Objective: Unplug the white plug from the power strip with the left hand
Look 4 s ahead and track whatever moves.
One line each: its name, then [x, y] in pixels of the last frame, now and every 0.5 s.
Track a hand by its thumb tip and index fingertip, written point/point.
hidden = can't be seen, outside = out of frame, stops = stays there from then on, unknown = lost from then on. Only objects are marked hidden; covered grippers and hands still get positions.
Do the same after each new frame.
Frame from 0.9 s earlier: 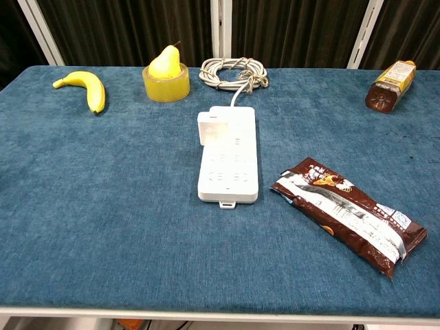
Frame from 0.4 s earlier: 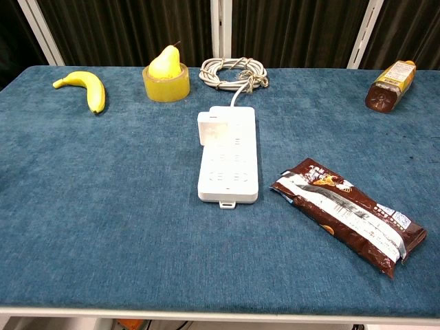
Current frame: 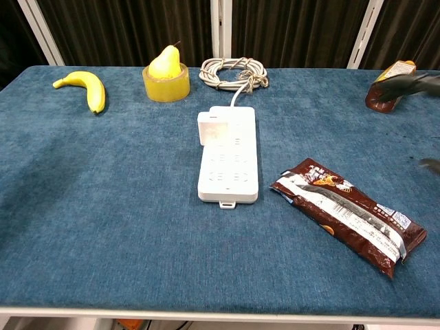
white plug: [212, 129] [212, 129] [212, 129] [216, 128] [215, 128] [214, 119] [183, 93] [158, 90] [144, 93]
left robot hand: outside [121, 116]/[151, 70] [175, 140]/[201, 107] [214, 146]/[238, 115] [218, 142]/[233, 124] [222, 131]/[232, 113] [191, 105]/[199, 84] [90, 88]/[100, 44] [21, 80]/[31, 19]
right robot hand: [420, 162]/[373, 86] [291, 204]/[241, 145] [267, 221]/[221, 166] [262, 224]/[217, 168] [259, 225]/[215, 168] [257, 225]/[213, 169] [268, 216]/[225, 154] outside outside

